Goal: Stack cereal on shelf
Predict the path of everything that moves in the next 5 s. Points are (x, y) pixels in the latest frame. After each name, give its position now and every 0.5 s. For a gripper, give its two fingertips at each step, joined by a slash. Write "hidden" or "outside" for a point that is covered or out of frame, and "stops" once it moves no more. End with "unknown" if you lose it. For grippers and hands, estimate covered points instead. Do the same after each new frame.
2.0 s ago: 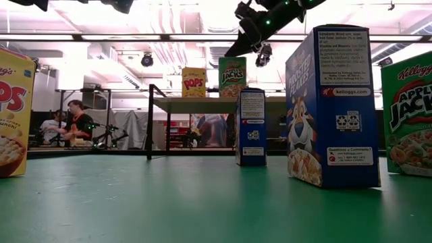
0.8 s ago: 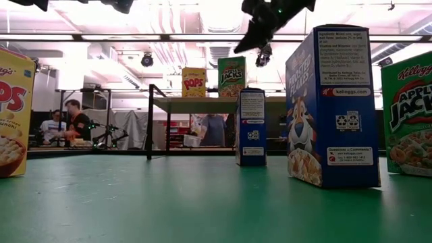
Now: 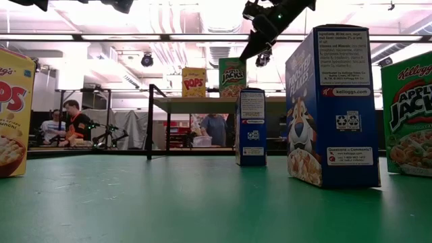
blue Frosted Flakes box: (251, 127) (251, 127) (251, 127) (251, 127) (251, 127) (250, 126) (250, 126) (258, 99) (271, 55) (275, 48) (271, 65)
robot's right gripper: (240, 59)/(240, 59) (237, 55)/(237, 55) (243, 44)/(243, 44) (249, 56)/(251, 58) (243, 75)/(261, 85) (236, 94)/(257, 102) (239, 103)/(257, 108) (243, 93)/(254, 97) (280, 24)/(282, 30) (278, 39)/(279, 41) (270, 66)/(270, 68)

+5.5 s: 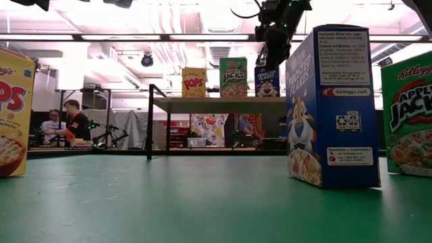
robot's right gripper: (267, 70)/(269, 72) (266, 37)/(268, 41) (271, 61)/(272, 61) (272, 80)/(272, 80) (275, 81)/(275, 81) (263, 90)/(263, 90) (266, 91)/(266, 91) (270, 90)/(270, 90) (273, 91)/(273, 91) (269, 85)/(269, 85) (258, 54)/(258, 54)

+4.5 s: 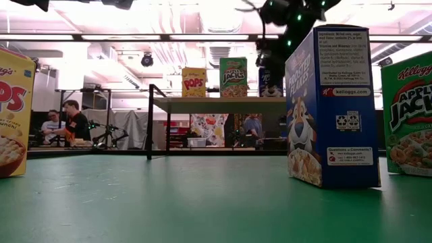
robot's left gripper: outside outside (153, 5)/(153, 5) (131, 11)/(131, 11) (12, 35)/(16, 35) outside/(5, 58) outside outside outside outside/(12, 50) outside
robot's right gripper: (269, 85)/(269, 85) (258, 54)/(258, 54) (265, 38)/(265, 38) (267, 19)/(267, 19) (274, 14)/(274, 14) (275, 13)/(275, 13) (275, 16)/(275, 16) (275, 17)/(275, 17) (275, 17)/(275, 17) (282, 21)/(282, 21) outside

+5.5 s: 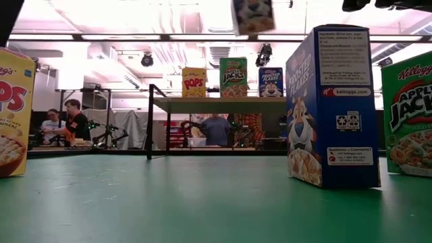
blue Frosted Flakes box: (252, 3) (268, 34) (277, 67) (277, 71) (278, 74) (277, 75) stops
robot's left gripper: outside (263, 9)/(267, 7) (270, 43)/(276, 43) (271, 47)/(277, 46) (271, 49)/(277, 48) (269, 52)/(277, 51) (265, 38)/(273, 35) (239, 17)/(243, 18) (201, 19)/(203, 18) (183, 27)/(185, 25) (175, 20)/(176, 19)
robot's right gripper: outside outside outside outside outside outside outside outside (299, 19)/(299, 19) (282, 35)/(282, 35) (266, 36)/(266, 36)

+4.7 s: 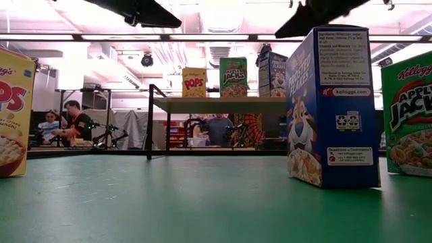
robot's right gripper: (274, 33)/(274, 33) (261, 44)/(261, 44) (262, 45)/(262, 45) (264, 52)/(264, 52) (266, 56)/(266, 56) (269, 46)/(269, 46) (274, 53)/(274, 53) (272, 50)/(272, 50) (269, 69)/(269, 69) (278, 72)/(278, 72) (282, 72)/(282, 72)

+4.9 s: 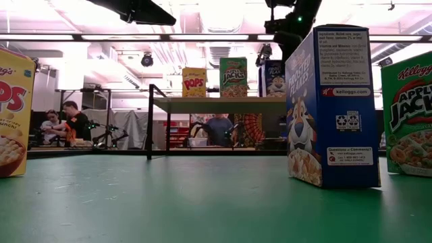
robot's right gripper: (282, 72)/(282, 72) (283, 77)/(283, 77) (278, 75)/(278, 75) (274, 76)/(274, 76) (273, 77)/(273, 77) (277, 79)/(277, 79) (287, 80)/(287, 80) (298, 77)/(298, 77) (292, 73)/(292, 73) (293, 73)/(293, 73) (287, 70)/(287, 70)

